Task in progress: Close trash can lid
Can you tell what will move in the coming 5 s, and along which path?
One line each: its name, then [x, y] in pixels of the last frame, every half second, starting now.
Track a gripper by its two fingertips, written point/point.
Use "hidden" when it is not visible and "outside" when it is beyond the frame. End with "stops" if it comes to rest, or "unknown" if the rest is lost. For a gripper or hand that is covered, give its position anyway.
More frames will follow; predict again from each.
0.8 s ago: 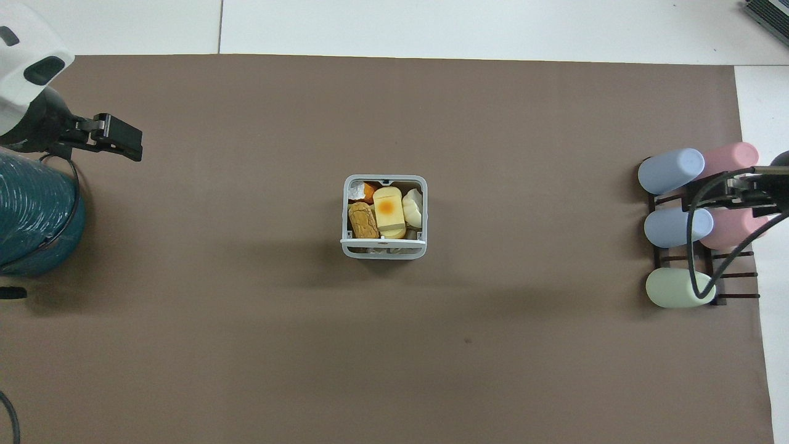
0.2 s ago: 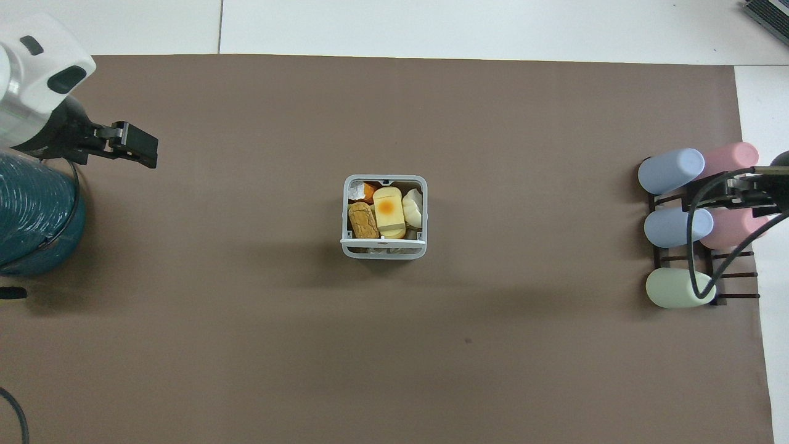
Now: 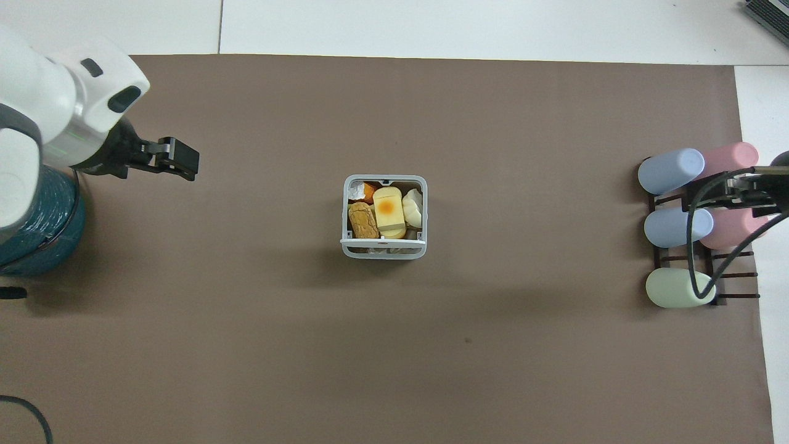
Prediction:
white trash can lid: [383, 245] [383, 245] [383, 245] [383, 245] [383, 243] [384, 236] [385, 224] [385, 218] stops
robot's left gripper: [187, 170]/[123, 170] [238, 209]/[215, 210] [296, 257]/[291, 257] [350, 271]/[345, 271] [372, 255]/[368, 255] [385, 228]/[381, 229] [386, 200]/[382, 201] [380, 188]/[376, 189] [383, 183]/[380, 184] stops

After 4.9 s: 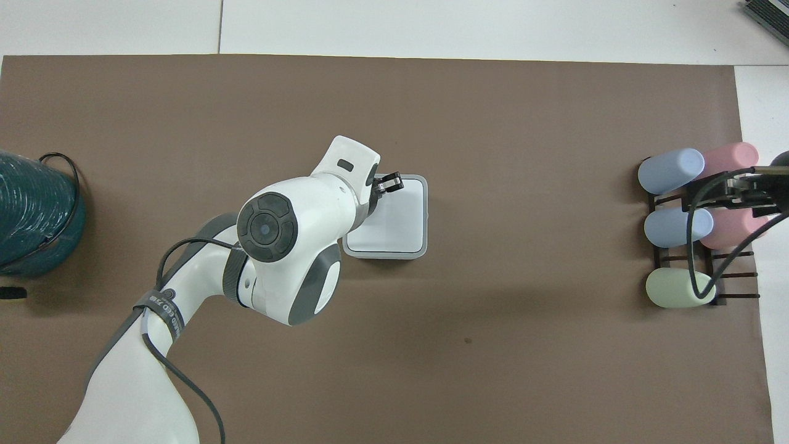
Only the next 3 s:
robot's left gripper: [385, 180]/[381, 182] [382, 177]/[378, 179] [319, 163]/[313, 166] [189, 154]/[173, 157] [130, 171]/[96, 171] [123, 164]/[57, 162] [122, 159]/[56, 156]

